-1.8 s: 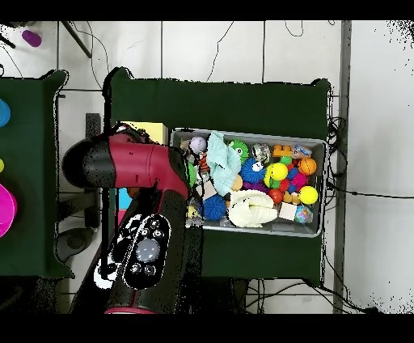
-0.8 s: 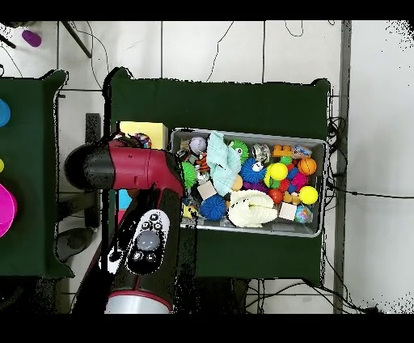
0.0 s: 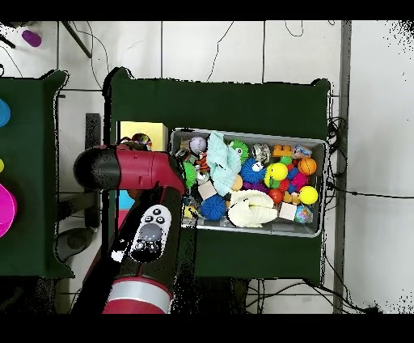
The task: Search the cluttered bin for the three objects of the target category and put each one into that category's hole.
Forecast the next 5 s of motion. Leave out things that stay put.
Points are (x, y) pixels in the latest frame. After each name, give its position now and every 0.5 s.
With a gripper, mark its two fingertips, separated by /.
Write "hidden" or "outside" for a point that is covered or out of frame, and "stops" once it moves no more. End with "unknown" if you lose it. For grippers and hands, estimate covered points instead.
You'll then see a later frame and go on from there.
gripper: (147, 146)/(147, 146) (153, 138)/(153, 138) (153, 133)/(153, 133) (152, 134)/(152, 134) (147, 148)/(147, 148) (141, 147)/(141, 147) (140, 145)/(140, 145) (149, 146)/(149, 146) (160, 147)/(160, 147) (160, 145)/(160, 145) (156, 138)/(156, 138)

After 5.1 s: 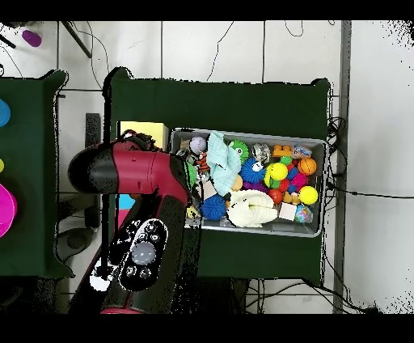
gripper: (154, 138)/(154, 138) (147, 142)/(147, 142) (147, 144)/(147, 144) (147, 144)/(147, 144) (147, 138)/(147, 138) (148, 130)/(148, 130) (148, 129)/(148, 129) (146, 134)/(146, 134) (144, 156)/(144, 156) (151, 153)/(151, 153) (156, 143)/(156, 143)

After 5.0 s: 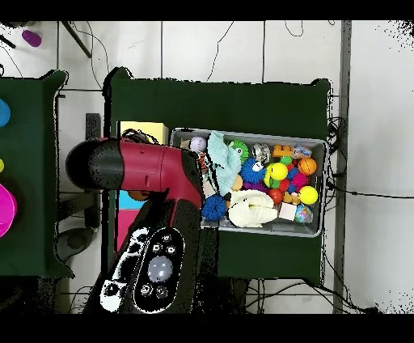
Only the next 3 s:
gripper: (158, 138)/(158, 138) (160, 137)/(160, 137) (158, 143)/(158, 143) (152, 150)/(152, 150) (148, 150)/(148, 150) (144, 150)/(144, 150) (147, 144)/(147, 144)

